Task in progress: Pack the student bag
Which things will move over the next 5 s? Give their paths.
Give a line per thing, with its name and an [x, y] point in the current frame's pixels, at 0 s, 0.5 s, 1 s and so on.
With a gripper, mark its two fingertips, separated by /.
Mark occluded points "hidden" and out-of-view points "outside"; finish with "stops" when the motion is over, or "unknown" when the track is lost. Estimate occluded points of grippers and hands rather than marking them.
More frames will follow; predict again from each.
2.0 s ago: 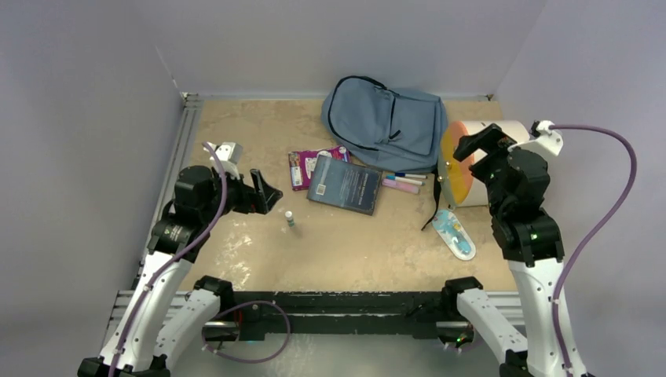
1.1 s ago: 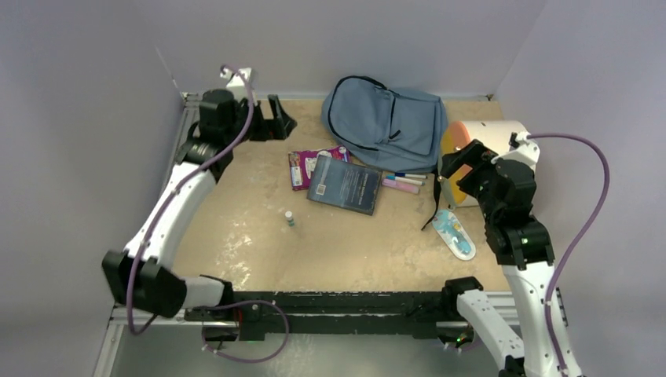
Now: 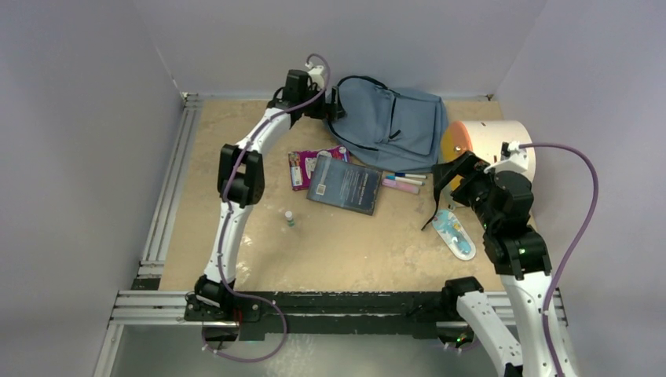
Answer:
blue-grey backpack: [387, 124] [390, 124] [401, 116] [377, 96] [322, 77] [289, 90] [263, 111] [258, 129] [259, 135] [260, 124] [265, 112]
robot's left gripper: [326, 112]/[346, 115] [338, 116]/[340, 116] [355, 93]/[357, 93] [358, 41]/[360, 42] [311, 20]/[314, 19] [223, 10]/[226, 9] [234, 51]/[237, 51] [244, 108]/[246, 109] [266, 108]/[267, 110] [253, 83]/[255, 85] [249, 83]/[251, 86]
robot's right gripper: [434, 165]/[460, 178] [433, 166]/[458, 178] [433, 168]/[459, 180] [434, 171]/[459, 183] [433, 173]/[458, 184] [430, 174]/[454, 186] [427, 178]/[450, 189] [411, 182]/[432, 186] [394, 180]/[412, 180] [344, 196]/[361, 193] [312, 199]/[330, 194]

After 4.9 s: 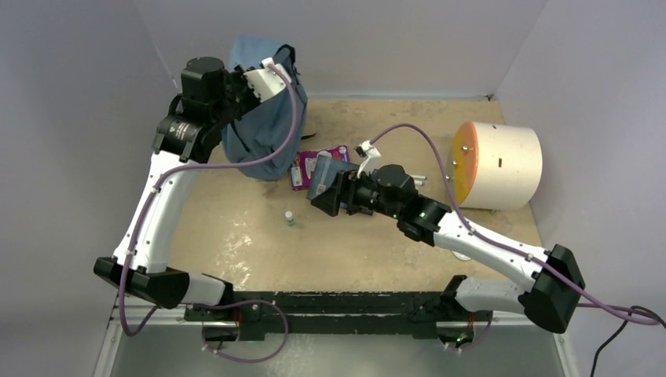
blue-grey backpack: [264, 110] [267, 121] [271, 124] [274, 126] [276, 127] [278, 128] stops
robot's left gripper: [249, 83]/[250, 85] [256, 115]/[258, 117] [264, 136]/[265, 138] [265, 141]/[267, 143] [270, 145]/[271, 147] [271, 147]/[272, 149] stops
robot's right gripper: [312, 200]/[331, 195] [314, 189]/[332, 184] [309, 142]/[327, 144] [317, 124]/[328, 123] [312, 110]/[322, 107] [305, 111]/[313, 106] [309, 107]/[313, 105] [312, 105]/[318, 100] [314, 103]/[318, 99] [314, 105]/[319, 102] [314, 110]/[318, 108]

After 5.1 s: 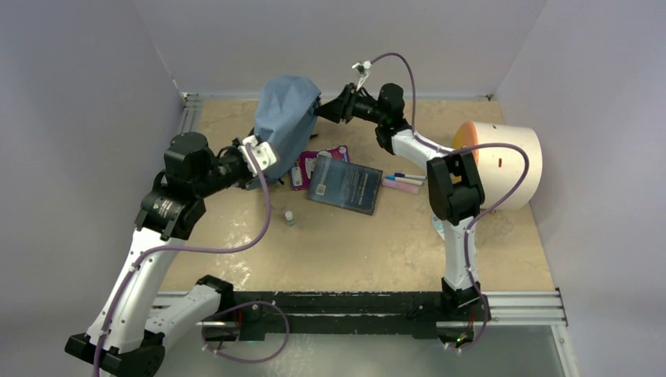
blue-grey backpack: [281, 129] [283, 129] [289, 125] [291, 124] [295, 123] [299, 121] [300, 122] [301, 124] [298, 126] [294, 128] [292, 124]
robot's left gripper: [271, 152]/[272, 155] [271, 151]/[272, 154] [268, 142]/[269, 144] [271, 148]/[272, 150] [268, 140]/[269, 142] [265, 133]/[267, 135] [264, 131]/[266, 132] [265, 133]/[266, 134] [264, 133]/[266, 135] [264, 136]/[265, 138] [268, 130]/[269, 132]
robot's right gripper: [314, 111]/[318, 109] [318, 112]/[318, 112] [329, 113]/[329, 113] [326, 108]/[326, 108] [331, 106]/[331, 106] [330, 104]/[330, 104] [316, 108]/[316, 108] [342, 127]/[342, 127] [352, 119]/[352, 119] [349, 132]/[358, 131] [329, 136]/[340, 127]

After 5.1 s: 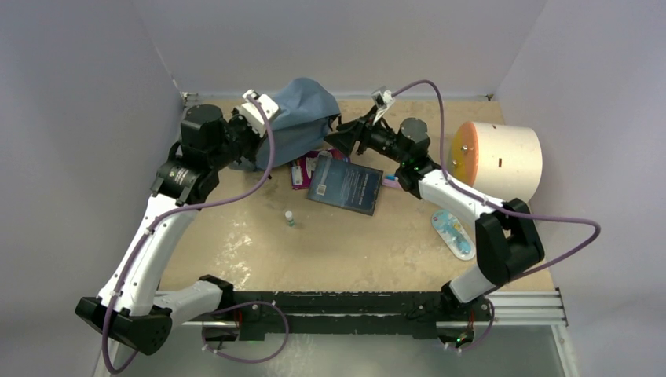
blue-grey backpack: [291, 123] [290, 122] [290, 122] [289, 121] [289, 122] [291, 125] [294, 128] [294, 129] [291, 127] [282, 123] [273, 123]
robot's left gripper: [269, 129]/[271, 131] [269, 129]/[271, 131] [270, 129]/[271, 131] [273, 126]/[274, 128] [275, 124]/[277, 126] [275, 125]/[276, 127] [276, 136]/[278, 137] [277, 137]/[278, 139] [278, 138]/[280, 140] [259, 120]/[278, 132] [263, 143]/[275, 147]
robot's right gripper: [326, 136]/[337, 127] [321, 120]/[332, 113] [322, 122]/[327, 120] [320, 121]/[320, 121] [290, 128]/[290, 128] [286, 149]/[302, 133] [320, 132]/[347, 108] [308, 132]/[328, 105] [310, 121]/[315, 113] [294, 105]/[294, 105] [290, 106]/[290, 106]

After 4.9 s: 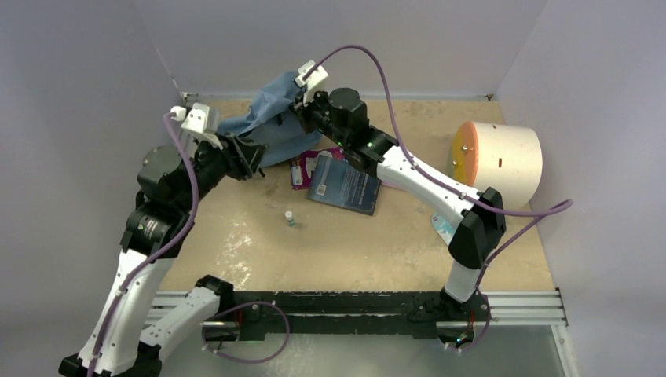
blue-grey backpack: [273, 123] [276, 123] [277, 123] [276, 123] [274, 124] [274, 124] [275, 125] [277, 124] [282, 121] stops
robot's left gripper: [255, 139]/[268, 143] [285, 144]/[296, 147] [282, 133]/[295, 136] [273, 129]/[288, 132] [275, 123]/[292, 129] [283, 122]/[285, 123] [273, 127]/[275, 127] [261, 137]/[262, 138] [246, 139]/[248, 139] [230, 145]/[232, 145] [230, 160]/[232, 160]
robot's right gripper: [290, 105]/[290, 105] [291, 108]/[291, 108] [292, 108]/[292, 108] [291, 110]/[291, 110] [290, 111]/[290, 111] [289, 113]/[289, 113] [291, 113]/[291, 113] [296, 109]/[296, 109] [303, 99]/[303, 99] [308, 89]/[308, 89] [311, 86]/[311, 86]

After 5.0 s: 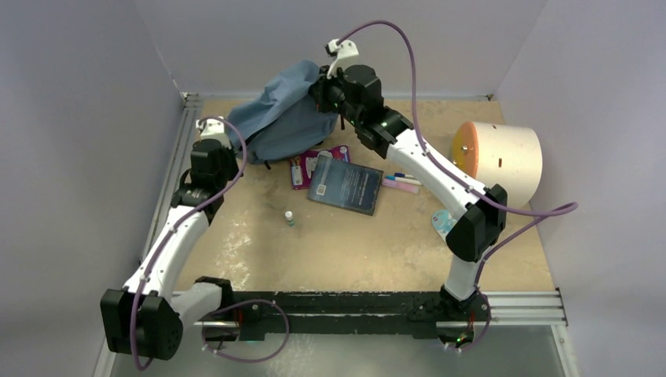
blue-grey backpack: [285, 117] [285, 117] [286, 115] [286, 115] [286, 115] [286, 115] [287, 115] [290, 116] [296, 120] [302, 128] [305, 128]
robot's left gripper: [231, 161]/[232, 161] [233, 164]/[235, 163] [221, 151]/[234, 150] [258, 109]/[277, 126] [272, 118]/[285, 130] [273, 118]/[276, 120] [269, 114]/[270, 115] [268, 109]/[269, 110] [280, 120]/[281, 121] [289, 126]/[290, 127] [291, 128]/[292, 129]
robot's right gripper: [311, 86]/[311, 86] [310, 85]/[310, 85] [313, 82]/[313, 82] [311, 83]/[311, 83] [310, 84]/[310, 84] [310, 84]/[310, 84] [311, 88]/[312, 88] [317, 98]/[332, 95] [312, 115]/[323, 121] [288, 136]/[297, 144] [298, 130]/[307, 142]

